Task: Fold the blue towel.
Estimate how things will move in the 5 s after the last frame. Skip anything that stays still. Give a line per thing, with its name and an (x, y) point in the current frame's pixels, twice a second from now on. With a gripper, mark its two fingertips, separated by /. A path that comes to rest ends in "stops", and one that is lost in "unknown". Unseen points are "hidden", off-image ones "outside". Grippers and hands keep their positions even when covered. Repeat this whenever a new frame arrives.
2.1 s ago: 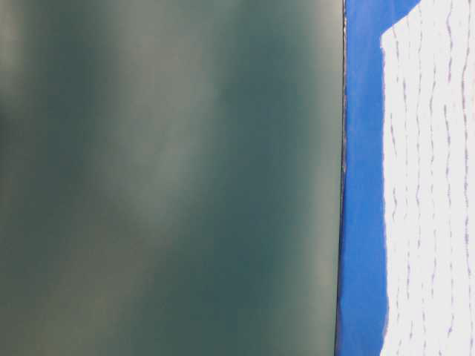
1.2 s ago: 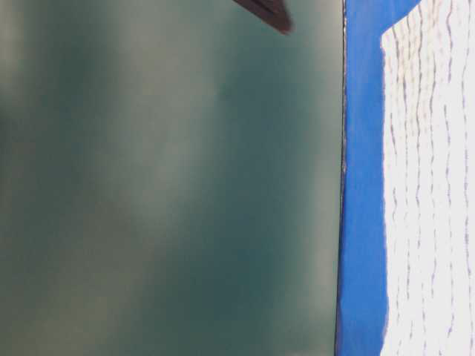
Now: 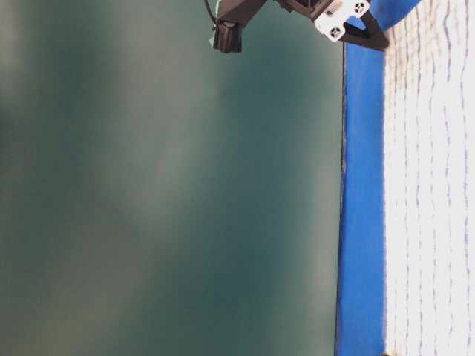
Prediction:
white towel with blue stripes: (432, 182) (430, 182) (422, 182) (418, 182) (451, 174) (458, 178) (457, 178) (457, 178) (457, 178) (457, 178) (453, 178)
left gripper: (386, 354)/(387, 355) (371, 343)/(373, 346) (348, 340)/(350, 343) (357, 346)/(364, 352) outside outside outside outside outside outside outside
right gripper: (385, 50)/(388, 45) (373, 50)/(376, 47) (346, 48)/(349, 44) (344, 44)/(348, 39) outside outside outside outside outside (455, 5)/(461, 1) (439, 4)/(443, 2)

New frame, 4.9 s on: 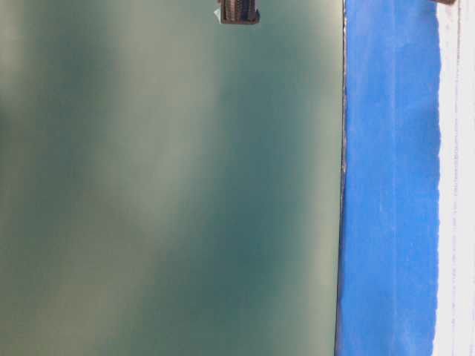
white towel with blue stripes: (457, 178) (430, 176) (402, 175) (391, 198) (375, 163) (375, 82) (391, 46) (413, 86) (418, 129) (422, 157) (425, 165)
left gripper: outside outside outside (338, 329)/(344, 336) (318, 188)/(326, 195) outside outside (464, 52)/(471, 61) (473, 152)/(474, 165) (474, 186)/(474, 221) (385, 284)/(412, 311)
right gripper: (450, 4)/(454, 1) (381, 6)/(385, 3) (311, 8)/(316, 5) (282, 64)/(286, 58) (257, 118)/(261, 113) outside outside (289, 142)/(293, 137) (292, 168)/(296, 164) (283, 178)/(288, 173) (236, 145)/(241, 140)

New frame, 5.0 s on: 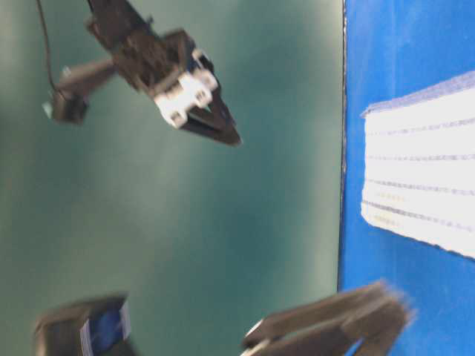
left gripper: (384, 284)/(412, 311) (243, 305)/(252, 313) (227, 322)/(236, 327) (244, 269)/(253, 273) (295, 233)/(303, 238) (358, 203)/(363, 209) (372, 198)/(377, 204) (371, 201)/(375, 206) (363, 205)/(367, 209) (353, 208)/(357, 212) (374, 217)/(378, 221)
right gripper: (236, 145)/(240, 140) (184, 77)/(190, 73) (207, 39)/(215, 34) (236, 67)/(244, 62) (293, 91)/(300, 86) (358, 114)/(364, 108) (372, 120)/(377, 114) (368, 120)/(373, 115) (361, 120)/(366, 115) (352, 120)/(357, 114) (374, 108)/(379, 102)

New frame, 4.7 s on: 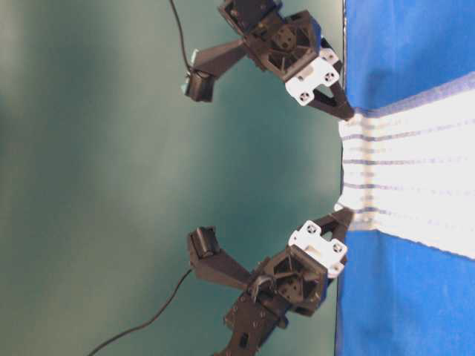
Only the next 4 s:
white towel with blue stripes: (415, 167) (426, 168) (437, 169) (444, 169) stops
left gripper: (349, 210)/(353, 214) (395, 222)/(399, 227) (441, 234)/(446, 240) (454, 249)/(463, 259) (418, 268)/(434, 286) (383, 287)/(405, 312) (361, 298)/(387, 328) outside outside
right gripper: (348, 119)/(353, 114) (396, 99)/(400, 91) (445, 78)/(446, 68) (456, 66)/(458, 52) (409, 68)/(417, 49) (362, 69)/(376, 46) (334, 70)/(352, 44) outside outside

